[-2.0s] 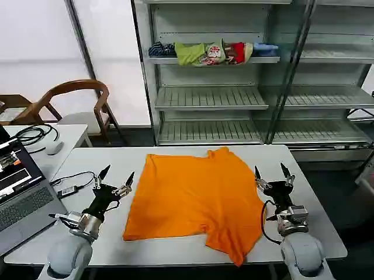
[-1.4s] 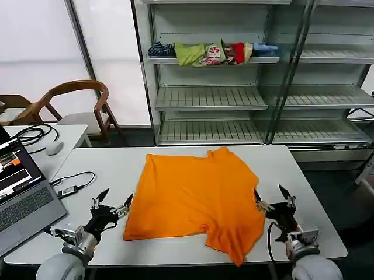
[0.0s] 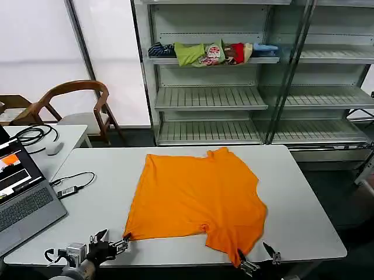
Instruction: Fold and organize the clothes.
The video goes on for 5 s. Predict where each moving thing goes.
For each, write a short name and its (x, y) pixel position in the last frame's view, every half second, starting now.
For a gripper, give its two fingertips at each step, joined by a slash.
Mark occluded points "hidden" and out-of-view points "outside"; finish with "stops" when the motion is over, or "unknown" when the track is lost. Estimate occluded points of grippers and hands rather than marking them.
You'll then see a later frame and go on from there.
orange T-shirt: (198, 201) (198, 201) (197, 200) (197, 199) (198, 193) (197, 187) (196, 184) stops
robot's left gripper: (109, 231)/(129, 234) (118, 233)/(118, 233) (121, 234)/(121, 234) (125, 226)/(125, 227) (131, 206)/(131, 206) (134, 187)/(135, 187) (137, 183)/(137, 183) (137, 181)/(138, 181) (130, 182)/(145, 181) (124, 178)/(140, 178) (118, 177)/(134, 178)
robot's right gripper: (235, 249)/(256, 243) (244, 249)/(244, 249) (242, 249)/(242, 249) (243, 234)/(243, 234) (245, 211)/(245, 211) (243, 193)/(243, 193) (242, 188)/(242, 188) (242, 186)/(242, 186) (232, 186)/(250, 184) (238, 181)/(256, 178) (244, 181)/(263, 179)

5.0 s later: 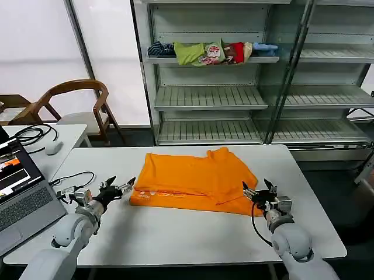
robot's left gripper: (118, 177)/(134, 178) (123, 190)/(140, 193) (126, 194)/(143, 198) (124, 195)/(141, 198) (133, 198)/(133, 198) (135, 198)/(135, 198) (134, 200)/(134, 200) (133, 202)/(133, 202) (125, 200)/(143, 204) (132, 200)/(134, 200) (136, 202)/(136, 202)
robot's right gripper: (244, 181)/(263, 179) (246, 199)/(266, 197) (248, 206)/(268, 204) (246, 206)/(265, 204) (254, 206)/(254, 206) stops

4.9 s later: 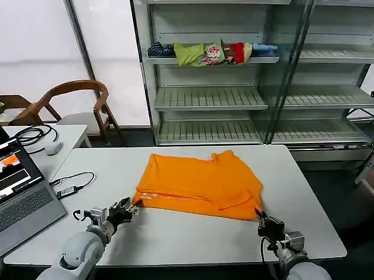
orange T-shirt: (199, 186) (198, 186) (194, 194) (190, 206) (189, 214) stops
robot's left gripper: (135, 201)/(135, 201) (136, 203)/(136, 203) (131, 215)/(131, 215) (120, 231)/(121, 231) (108, 241)/(129, 246) (102, 223)/(122, 227) (106, 199)/(126, 203) (114, 182)/(132, 185) (121, 177)/(138, 180) stops
robot's right gripper: (254, 207)/(254, 207) (253, 208)/(253, 208) (253, 214)/(253, 214) (255, 230)/(255, 230) (246, 243)/(267, 236) (258, 233)/(280, 227) (255, 199)/(276, 197) (235, 171)/(254, 170) (219, 161)/(236, 159) (214, 164)/(230, 163) (209, 165)/(225, 164)

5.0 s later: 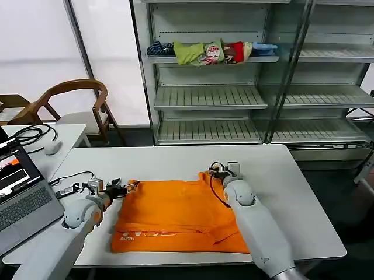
orange T-shirt: (189, 215) (189, 215) (189, 215) (189, 215) (189, 215) (189, 216) (189, 216) (189, 219) (189, 222) (189, 225) (189, 226)
robot's left gripper: (122, 179)/(138, 181) (130, 181)/(131, 181) (131, 182)/(132, 182) (132, 181)/(133, 181) (131, 180)/(131, 180) (130, 182)/(131, 182) (128, 185)/(129, 185) (129, 189)/(130, 189) (130, 194)/(130, 194) (126, 199)/(127, 199) (126, 207)/(127, 207)
robot's right gripper: (209, 165)/(225, 164) (217, 165)/(217, 165) (216, 166)/(216, 166) (217, 165)/(217, 165) (220, 163)/(220, 163) (225, 164)/(225, 164) (230, 171)/(230, 171) (233, 181)/(233, 181) (235, 187)/(235, 187) (237, 191)/(237, 191) (237, 195)/(237, 195)

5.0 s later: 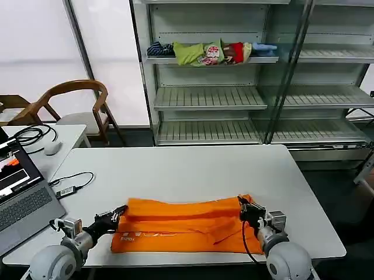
orange T-shirt: (189, 226) (189, 226) (189, 226) (189, 226) (189, 226) (189, 226) (189, 226) (187, 226) (185, 225) (171, 223) (148, 220)
robot's left gripper: (126, 207)/(127, 207) (125, 212)/(126, 212) (116, 209)/(133, 214) (114, 204)/(133, 208) (115, 210)/(135, 211) (116, 214)/(136, 215) (112, 217)/(132, 217) (125, 220)/(125, 220) (126, 222)/(126, 222) (119, 217)/(120, 217) (85, 205)/(85, 205)
robot's right gripper: (237, 195)/(237, 195) (236, 200)/(236, 200) (230, 203)/(249, 200) (240, 202)/(260, 198) (251, 206)/(273, 202) (254, 208)/(276, 204) (254, 210)/(275, 205) (253, 211)/(275, 207) (253, 211)/(275, 207) (253, 210)/(274, 206) (250, 207)/(271, 202)

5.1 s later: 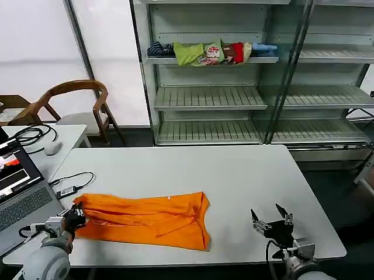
orange T-shirt: (143, 220) (147, 219) (161, 218) (165, 218) (169, 219) stops
robot's left gripper: (81, 203)/(81, 203) (96, 192)/(96, 192) (133, 192)/(133, 192) (159, 198)/(159, 198) (171, 198)/(172, 198) (182, 198)/(183, 198) (178, 198)/(199, 205) (179, 190)/(199, 196) (139, 190)/(160, 194) (132, 202)/(152, 204) (132, 209)/(152, 208)
robot's right gripper: (250, 206)/(271, 202) (254, 206)/(275, 201) (259, 202)/(281, 198) (261, 200)/(283, 195) (261, 199)/(284, 195) (261, 199)/(283, 195) (260, 200)/(283, 195) (260, 198)/(282, 193) (260, 193)/(282, 188) stops

